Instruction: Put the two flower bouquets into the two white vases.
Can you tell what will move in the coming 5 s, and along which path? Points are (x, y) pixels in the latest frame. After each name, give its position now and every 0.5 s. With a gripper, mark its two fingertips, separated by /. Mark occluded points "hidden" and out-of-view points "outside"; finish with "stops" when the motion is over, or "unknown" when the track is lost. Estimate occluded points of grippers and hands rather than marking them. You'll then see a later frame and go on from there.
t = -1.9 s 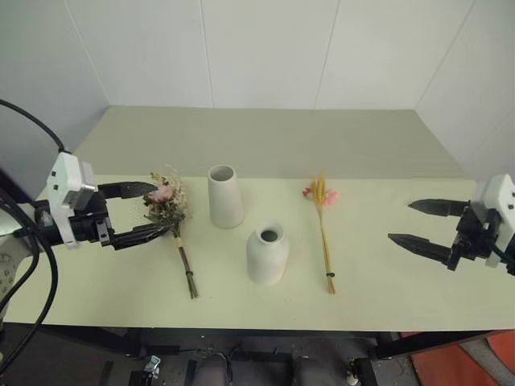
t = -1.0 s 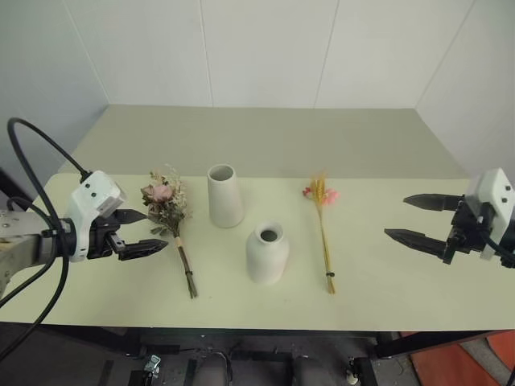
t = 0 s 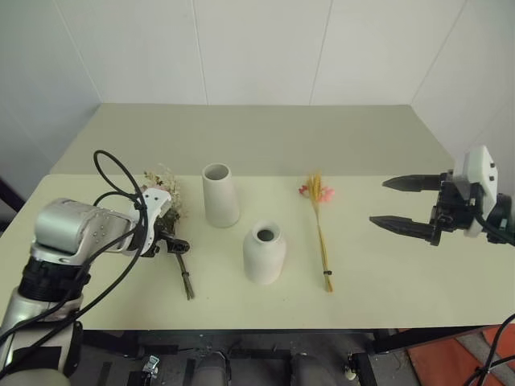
pink rose and dried flower bouquet: (171, 222) (150, 192) (130, 162) (168, 52) (218, 56) (227, 101) (228, 118) (226, 117) stops
yellow wheat and red flower bouquet: (322, 227) (322, 227) (322, 227) (322, 227) (322, 227) (322, 227) (322, 227) (322, 227) (322, 227) (328, 223) (353, 128)
left gripper: (171, 226)/(189, 247) (152, 207)/(163, 220) (134, 189)/(137, 193) (181, 69)/(186, 72) (228, 79)/(233, 82) (229, 119)/(234, 123) (202, 152)/(218, 171) (194, 173)/(205, 211) (195, 190)/(200, 236) (190, 190)/(196, 238) (193, 187)/(198, 233)
right gripper: (381, 184)/(369, 218) (379, 186)/(367, 220) (377, 188)/(365, 223) (365, 189)/(352, 223) (365, 194)/(351, 227) (368, 196)/(353, 229) (371, 199)/(354, 231) (354, 207)/(333, 228) (323, 219)/(310, 238) (325, 220)/(322, 224) (348, 142)/(345, 146)

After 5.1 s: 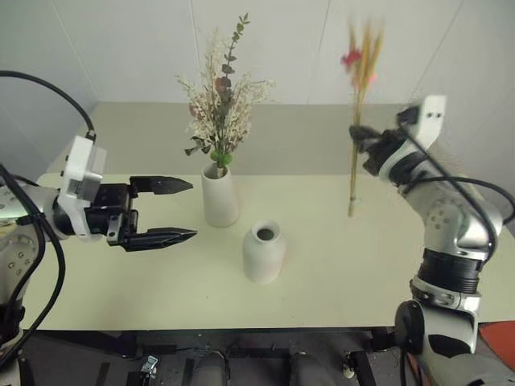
pink rose and dried flower bouquet: (222, 117) (219, 117) (213, 117) stops
yellow wheat and red flower bouquet: (358, 109) (307, 80) (285, 87) (276, 100) (271, 82) (269, 91) (264, 113) (264, 119) (264, 116) (265, 120) (266, 123)
left gripper: (194, 187)/(198, 232) (198, 183)/(201, 227) (198, 182)/(201, 226) (198, 181)/(201, 224) (197, 181)/(201, 224) (197, 181)/(201, 224) (197, 181)/(201, 224) (197, 181)/(201, 224) (197, 179)/(202, 222) stops
right gripper: (352, 127)/(349, 130) (298, 91)/(294, 94) (276, 100)/(272, 103) (268, 114)/(264, 117) (263, 94)/(259, 96) (261, 103)/(257, 105) (257, 128)/(253, 130) (257, 136)/(253, 139) (257, 133)/(252, 136) (257, 138)/(253, 140) (259, 142)/(254, 145)

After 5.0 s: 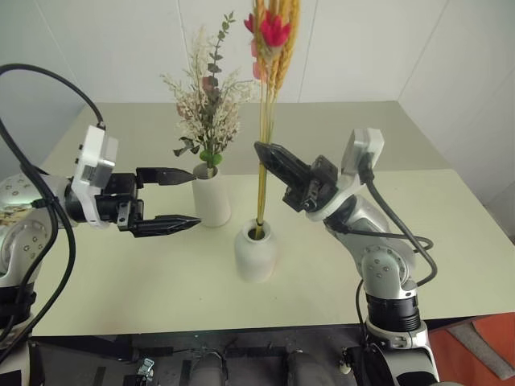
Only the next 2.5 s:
yellow wheat and red flower bouquet: (266, 123) (271, 118) (263, 130) (251, 154) (247, 179) (248, 179)
left gripper: (198, 177)/(202, 220) (199, 178)/(203, 220) (199, 178)/(203, 221) (200, 178)/(203, 220) (195, 178)/(199, 219) (179, 182)/(187, 221)
right gripper: (259, 142)/(254, 145) (263, 138)/(258, 141) (256, 150)/(252, 152) (268, 167)/(261, 179) (318, 178)/(306, 204) (372, 179)/(360, 206)

